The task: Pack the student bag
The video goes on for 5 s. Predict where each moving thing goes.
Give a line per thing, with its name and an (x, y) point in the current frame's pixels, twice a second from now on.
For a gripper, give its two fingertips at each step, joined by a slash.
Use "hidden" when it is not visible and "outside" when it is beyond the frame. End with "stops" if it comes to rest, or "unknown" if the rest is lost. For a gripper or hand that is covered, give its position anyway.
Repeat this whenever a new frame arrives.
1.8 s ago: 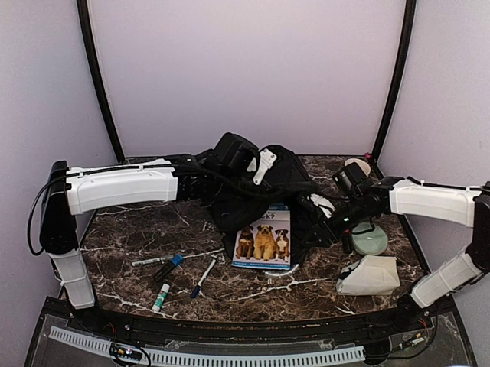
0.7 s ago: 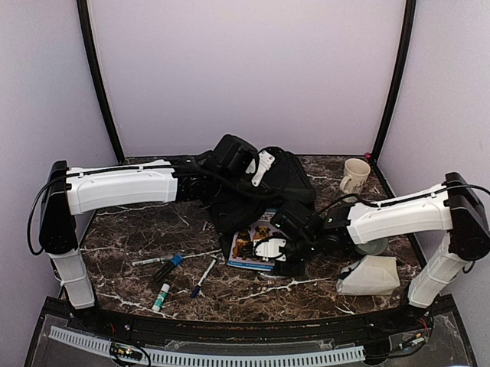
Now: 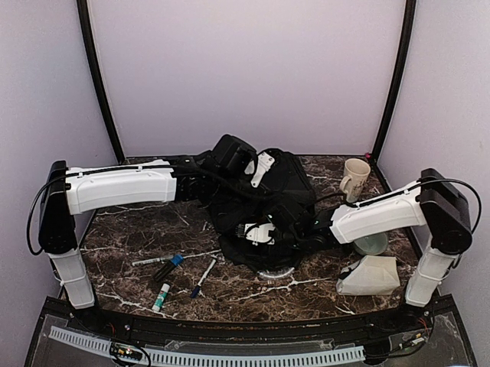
left gripper: (267, 192)/(264, 195) (266, 191)/(263, 194) (266, 188)/(262, 191) (265, 185)/(261, 188) (260, 182)/(257, 185) (259, 187)/(256, 190) (257, 192)/(254, 195) stops
right gripper: (261, 244)/(265, 249) (259, 228)/(262, 233) (260, 221)/(263, 227) (271, 230)/(276, 235) (295, 239)/(301, 243) (319, 242)/(327, 246) (343, 245)/(353, 249) (345, 235)/(356, 238) (333, 223)/(345, 226) (341, 247)/(352, 248) (350, 276)/(360, 273)

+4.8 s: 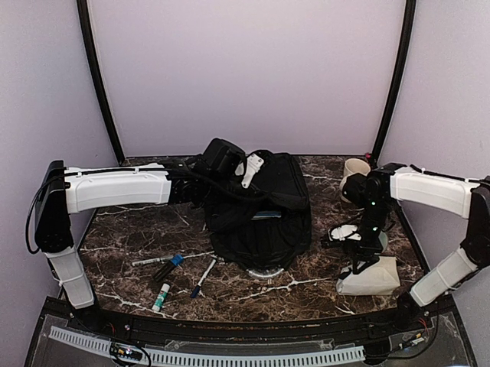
white fabric pouch: (370, 277) (370, 277) (370, 277) (370, 277) (370, 277) (369, 279) (320, 283) (293, 285) (291, 286) stops
left gripper: (255, 195)/(252, 198) (255, 195)/(252, 198) (255, 195)/(252, 199) (255, 196)/(252, 199) (255, 196)/(252, 199) (255, 196)/(252, 200) (255, 196)/(252, 200) (255, 196)/(251, 199) (252, 193)/(249, 196) (249, 188)/(246, 191) (248, 186)/(245, 189)
right gripper: (353, 272)/(363, 270) (346, 280)/(357, 276) (339, 288)/(352, 283) (332, 296)/(346, 289) (351, 297)/(365, 289) (353, 296)/(365, 288) (296, 290)/(306, 283) (273, 279)/(284, 268) (287, 276)/(299, 262) (308, 281)/(320, 266) (307, 293)/(316, 278)

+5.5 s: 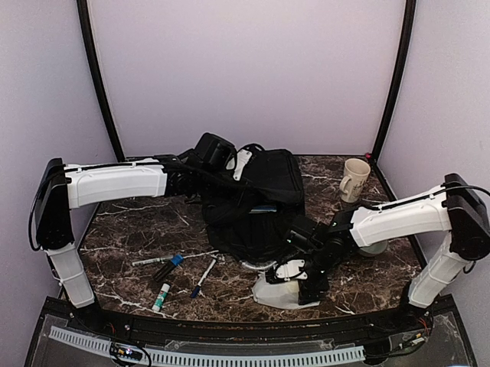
black backpack: (253, 203) (255, 206) (255, 206) (256, 206) (258, 204) (261, 203) (263, 201) (263, 200) (260, 201) (258, 203) (252, 208)
book with dogs on the cover: (257, 188) hidden hidden hidden hidden hidden hidden hidden hidden hidden (247, 197)
white fabric pouch: (286, 289) (292, 288) (295, 288) (296, 284) (290, 259) (279, 225) (276, 220) (274, 214) (271, 216) (268, 218) (261, 228)
left gripper: (246, 188)/(243, 191) (251, 215)/(248, 218) (251, 241)/(246, 244) (254, 240)/(249, 243) (263, 215)/(259, 218) (271, 188)/(267, 191) (274, 182)/(271, 185) (275, 180)/(272, 183) (273, 186)/(269, 189) (270, 191)/(267, 194) (258, 200)/(255, 203)
right gripper: (299, 304)/(304, 288) (303, 300)/(307, 287) (304, 298)/(308, 286) (306, 294)/(310, 282) (298, 269)/(303, 257) (284, 234)/(288, 223) (274, 228)/(279, 217) (264, 221)/(270, 211) (264, 219)/(269, 209) (265, 217)/(268, 208) (266, 226)/(271, 215)

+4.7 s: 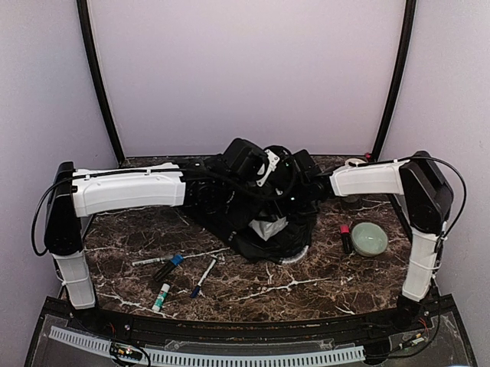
black backpack: (256, 203) (248, 213) (250, 220) stops
white fabric pouch: (266, 219) (255, 236) (254, 247) (251, 247) (248, 244) (245, 239) hidden hidden (245, 223) (246, 226) hidden
left gripper: (269, 193)/(266, 196) (247, 206)/(244, 209) (248, 212)/(245, 216) (247, 211)/(244, 214) (248, 209)/(245, 212) (247, 205)/(244, 209) (248, 204)/(245, 207) (248, 204)/(245, 207) (250, 205)/(247, 208) stops
right gripper: (265, 216)/(268, 207) (266, 236)/(273, 222) (284, 257)/(289, 244) (274, 265)/(277, 254) (265, 265)/(267, 255) (256, 260)/(258, 252) (254, 243)/(256, 243) (252, 229)/(254, 235) (253, 227)/(256, 234) (264, 252)/(267, 258) (248, 251)/(252, 257)

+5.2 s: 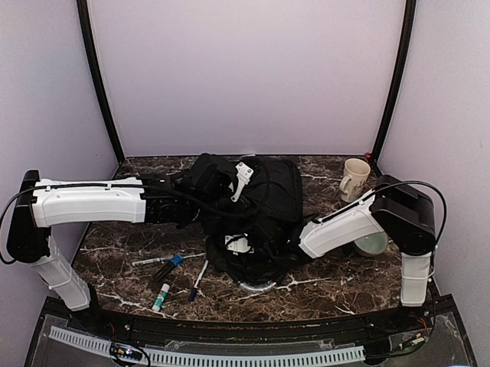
left gripper: (250, 209)/(247, 212) (245, 206)/(242, 209) (244, 206)/(241, 209) (245, 209)/(242, 212) (245, 212)/(242, 215) (246, 215)/(243, 218) (248, 238)/(244, 240) (252, 245)/(245, 248) (246, 238)/(234, 241) (217, 244)/(204, 249) (192, 253)/(180, 261)
right gripper: (240, 251)/(244, 257) (231, 230)/(235, 236) (236, 232)/(239, 238) (252, 244)/(256, 249) (270, 258)/(275, 262) (287, 272)/(294, 275) (302, 257)/(309, 262) (307, 252)/(314, 256) (308, 251)/(315, 256) (308, 250)/(315, 255) (306, 246)/(314, 251)

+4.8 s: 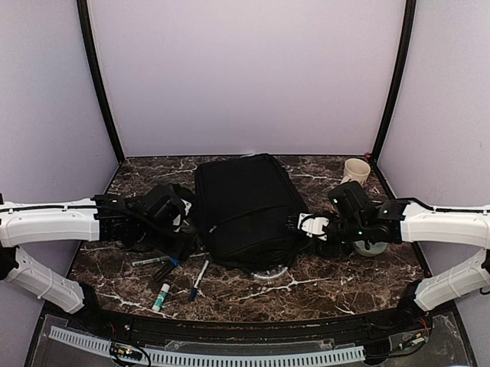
left gripper: (192, 252)/(180, 260) (193, 254)/(181, 262) (201, 253)/(190, 261) (205, 254)/(195, 261) (205, 256)/(196, 263) (203, 257)/(195, 263) (200, 257)/(194, 262) (207, 263)/(199, 267) (234, 278)/(223, 283) (230, 278)/(217, 283) (216, 274)/(202, 277)
right gripper: (308, 249)/(315, 254) (302, 239)/(313, 245) (272, 229)/(291, 233) (257, 228)/(281, 232) (256, 234)/(278, 237) (243, 226)/(262, 230) (226, 214)/(240, 220) (215, 207)/(228, 214) (214, 205)/(226, 211) (250, 185)/(266, 191) (286, 207)/(303, 213)

